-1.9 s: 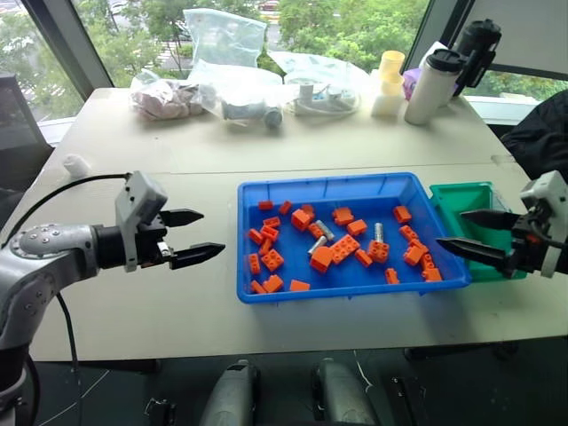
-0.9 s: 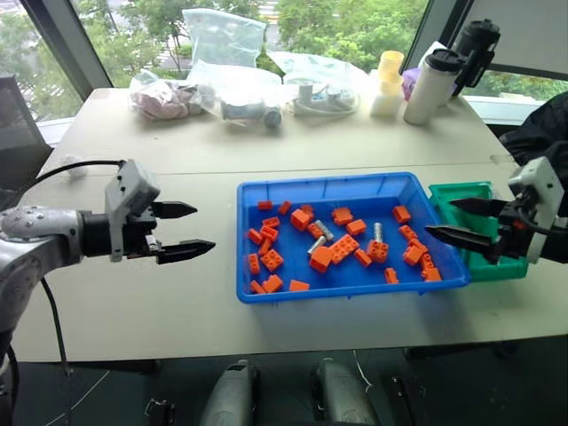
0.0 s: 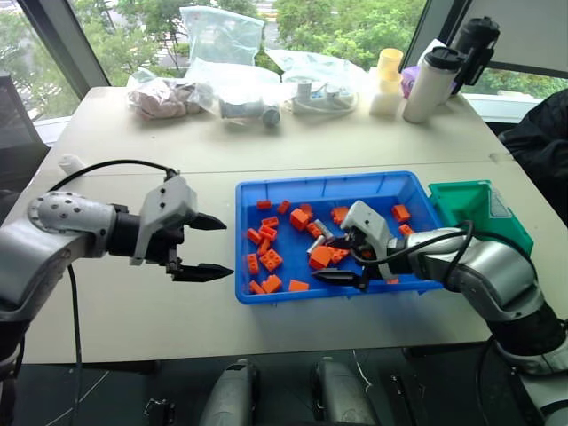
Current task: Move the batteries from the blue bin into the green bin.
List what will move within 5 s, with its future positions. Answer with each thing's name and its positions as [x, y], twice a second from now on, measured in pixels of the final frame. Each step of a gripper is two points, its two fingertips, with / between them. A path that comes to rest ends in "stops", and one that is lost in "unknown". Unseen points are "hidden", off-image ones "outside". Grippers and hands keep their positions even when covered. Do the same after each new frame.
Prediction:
silver battery: [317, 246] [317, 246] [317, 246] [317, 246] [317, 246] [316, 246] [334, 230] [427, 170] [487, 207] hidden hidden
silver battery: [324, 230] [324, 230] [324, 230] [324, 230] hidden hidden hidden [341, 220] stops
tall orange block: [321, 258] [334, 242] hidden [397, 193] [397, 193] hidden hidden [397, 193] [397, 193] hidden [397, 193]
long orange brick: [343, 248] [340, 249] [340, 249] [340, 249] [339, 248] [340, 250] [350, 261] stops
left gripper: [227, 227]/[234, 272] [228, 224]/[237, 269] [231, 223]/[240, 266] [230, 226]/[239, 269] [231, 227]/[239, 270] [230, 227]/[240, 270] [237, 220]/[248, 263] [265, 192]/[279, 236] [273, 188]/[287, 231] [260, 191]/[273, 234] [255, 198]/[266, 241]
right gripper: [325, 244]/[311, 274] [339, 230]/[326, 248] [346, 203]/[326, 227] [319, 217]/[312, 255] [307, 229]/[313, 270] [303, 240]/[312, 270] [324, 230]/[324, 239] [417, 161]/[412, 170] [462, 190]/[460, 208] [398, 187]/[379, 205] [356, 196]/[333, 220]

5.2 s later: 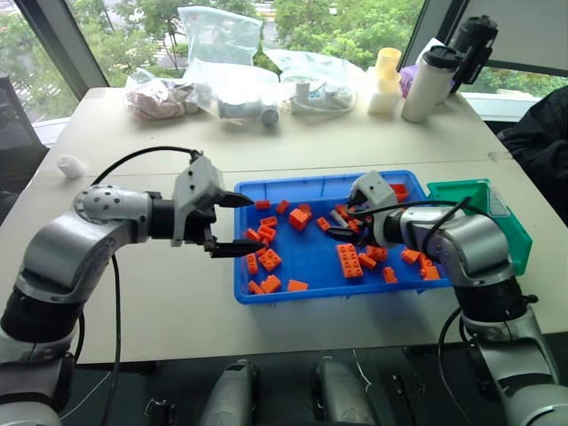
silver battery: [341, 220] [333, 219] [364, 207] [468, 194] [468, 221] hidden hidden hidden hidden hidden hidden
orange block: [359, 225] hidden [363, 233] [363, 232] [363, 232] [363, 232] [363, 232] [363, 232] [356, 228] [323, 218] [314, 230]
left gripper: [255, 202]/[265, 245] [255, 202]/[266, 244] [263, 198]/[275, 239] [296, 185]/[310, 225] [292, 193]/[304, 234] [278, 201]/[287, 248] [279, 207]/[288, 253] stops
right gripper: [344, 203]/[324, 232] [337, 212]/[329, 225] [370, 206]/[363, 214] [477, 191]/[466, 198] [501, 176]/[471, 196] [396, 218]/[373, 241] [387, 213]/[363, 234] [377, 215]/[357, 239] [362, 216]/[345, 241] [340, 205]/[326, 222] [380, 203]/[354, 220]

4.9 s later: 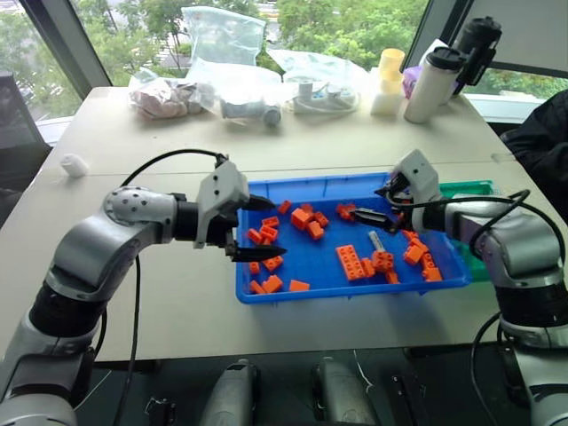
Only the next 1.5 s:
silver battery: [375, 241] [375, 240] [377, 225] [379, 204]
square orange brick: [381, 260] [386, 261] [397, 263] [401, 263]
right gripper: [374, 192]/[350, 212] [389, 230]/[367, 240] [383, 225]/[374, 231] [382, 205]/[375, 210]

